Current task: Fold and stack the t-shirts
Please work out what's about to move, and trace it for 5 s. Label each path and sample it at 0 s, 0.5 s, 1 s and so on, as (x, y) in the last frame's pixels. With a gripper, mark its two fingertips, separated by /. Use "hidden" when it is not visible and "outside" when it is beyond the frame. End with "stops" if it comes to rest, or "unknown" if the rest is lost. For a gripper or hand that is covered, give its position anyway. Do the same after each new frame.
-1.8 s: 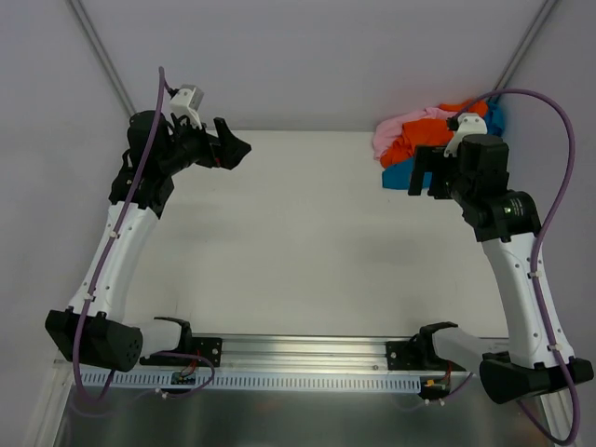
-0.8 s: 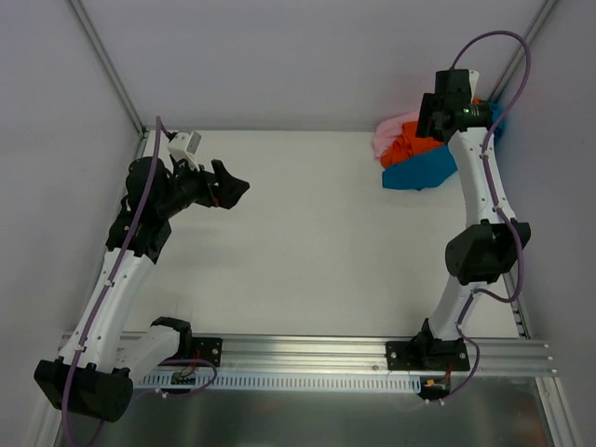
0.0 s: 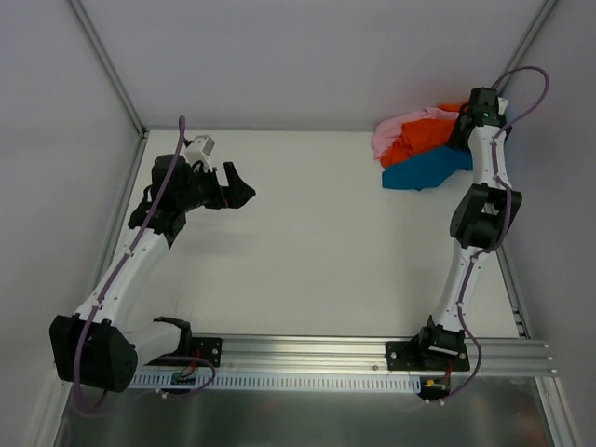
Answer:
robot's left gripper: (228, 190)/(254, 190) (235, 183)/(261, 183) (241, 167)/(266, 166) (244, 169)/(269, 168) (249, 176)/(274, 176) (251, 181)/(275, 181) (258, 178)/(282, 179) (258, 178)/(282, 180) (258, 163)/(282, 167) (254, 181)/(279, 183) (255, 180)/(280, 181)
robot's right gripper: (461, 150)/(490, 160) (474, 120)/(502, 131) (479, 132)/(501, 143) (499, 137)/(503, 139) (490, 130)/(507, 140) (498, 131)/(498, 131) (493, 117)/(493, 117) (511, 71)/(522, 79) (482, 121)/(496, 131) (494, 118)/(509, 128) (499, 119)/(503, 122)

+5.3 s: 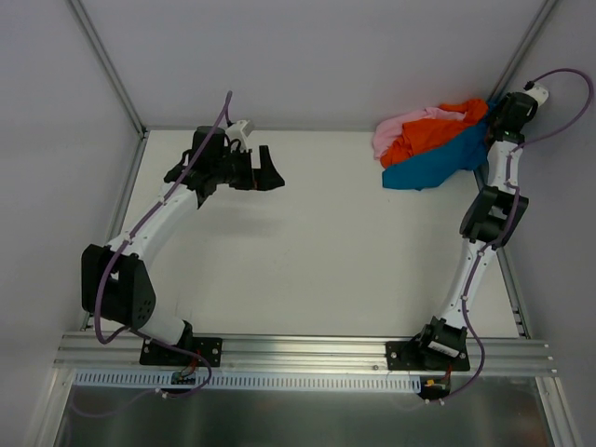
teal t-shirt: (443, 156) (443, 156) (443, 156) (449, 155) (460, 152) (473, 150) (501, 153) (459, 161) (410, 174) (389, 194) (384, 198)
robot's left gripper: (259, 181)/(284, 182) (263, 183)/(288, 185) (269, 182)/(294, 184) (270, 189)/(295, 191) (273, 184)/(297, 188) (275, 184)/(298, 190) (275, 186)/(297, 194) (274, 197)/(294, 207) (288, 203)/(308, 214) (308, 203)/(330, 215) (336, 213)/(357, 225)
robot's right gripper: (496, 116)/(505, 123) (499, 119)/(500, 119) (498, 117)/(498, 117) (494, 123)/(494, 123) (531, 84)/(531, 84) (556, 64)/(556, 64) (587, 36)/(587, 36) (531, 56)/(531, 56) (498, 19)/(499, 48) (493, 83)/(514, 114) (454, 151)/(473, 182)

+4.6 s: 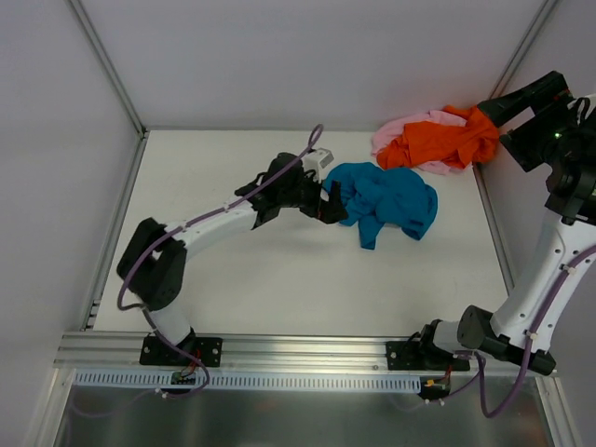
teal t-shirt: (384, 198) (384, 198) (384, 198) (378, 199) (365, 199) (340, 201) (328, 210) stops
robot's left gripper: (325, 205)/(348, 216) (332, 213)/(354, 225) (335, 219)/(354, 229) (345, 219)/(346, 220) (315, 145)/(315, 146) (267, 156)/(296, 175) (251, 195)/(280, 211) (227, 177)/(257, 180) (222, 170)/(249, 167) (229, 183)/(255, 178) (225, 186)/(250, 180)
robot's right gripper: (482, 104)/(503, 136) (453, 159)/(472, 189) (450, 163)/(469, 193) (444, 170)/(463, 200) (432, 197)/(455, 224) (423, 208)/(445, 233) (419, 206)/(442, 230) (414, 191)/(436, 215) (415, 185)/(437, 209) stops

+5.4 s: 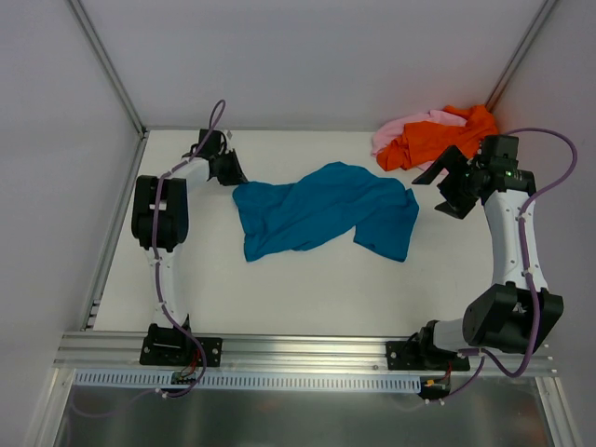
teal t-shirt: (328, 210) (328, 210) (309, 200) (296, 197) (298, 199) (299, 198) (300, 196) (304, 194) (322, 197) stops
robot's left gripper: (246, 182)/(247, 181) (245, 180)/(246, 179) (226, 124)/(227, 123) (195, 128)/(225, 123) (201, 141)/(231, 135) (205, 172)/(235, 165) (205, 171)/(234, 165) (213, 188)/(242, 182) (255, 221)/(280, 217) (247, 261)/(275, 258) (264, 228)/(290, 224)
robot's right gripper: (415, 182)/(437, 206) (415, 180)/(436, 204) (409, 182)/(429, 206) (393, 211)/(414, 233) (379, 233)/(399, 255) (378, 238)/(393, 254) (382, 236)/(382, 236) (434, 163)/(434, 163) (433, 179)/(433, 179) (427, 183)/(427, 183) (426, 184)/(426, 184)

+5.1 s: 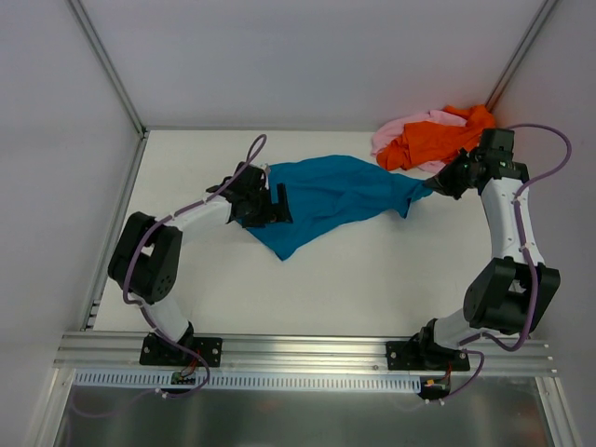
teal t-shirt: (322, 197) (324, 197) (324, 188) (318, 186) (317, 185) (317, 185) (319, 186) (325, 186) (341, 177) (324, 164) (327, 157)
robot's left gripper: (265, 225)/(292, 221) (267, 216)/(294, 213) (250, 184)/(277, 181) (232, 166)/(259, 161) (231, 219)/(259, 213) (237, 228)/(263, 220) (260, 215)/(260, 215) (256, 193)/(256, 192) (232, 143)/(233, 143) (208, 121)/(209, 121) (198, 99)/(199, 99)
robot's right gripper: (426, 184)/(426, 184) (426, 184)/(426, 184) (427, 188)/(427, 188) (427, 193)/(427, 193) (427, 191)/(427, 191) (428, 192)/(428, 192) (428, 195)/(428, 195) (428, 196)/(428, 196) (455, 141)/(455, 141) (463, 114)/(463, 114) (475, 100)/(475, 100)

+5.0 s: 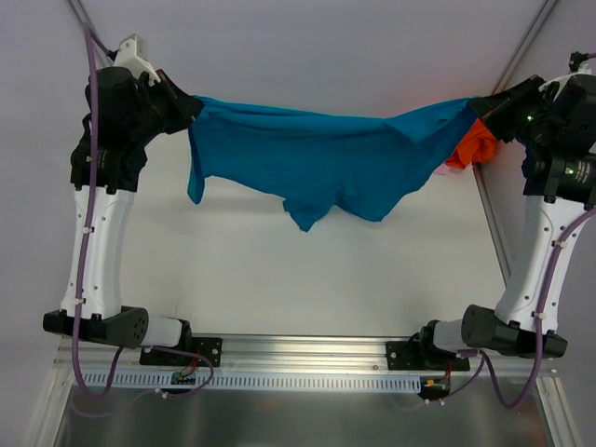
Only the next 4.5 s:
teal t-shirt: (326, 158) (335, 147) (337, 179) (338, 134) (337, 103) (318, 165) (309, 172) (309, 173) (308, 175) (305, 180)
robot's left gripper: (199, 102)/(200, 102) (161, 98)/(162, 98) (159, 95)/(160, 95) (209, 65)/(209, 65) (209, 76)/(209, 76) (214, 159)/(235, 141) (229, 182)/(247, 162) (259, 178)/(277, 161) (266, 193)/(285, 177) (262, 215)/(282, 200)
robot's right gripper: (474, 102)/(474, 102) (539, 70)/(539, 70) (547, 61)/(547, 61) (488, 50)/(488, 50) (492, 61)/(492, 61) (471, 101)/(496, 128) (426, 114)/(443, 139) (373, 162)/(388, 184) (371, 181)/(386, 203) (372, 207)/(389, 230)

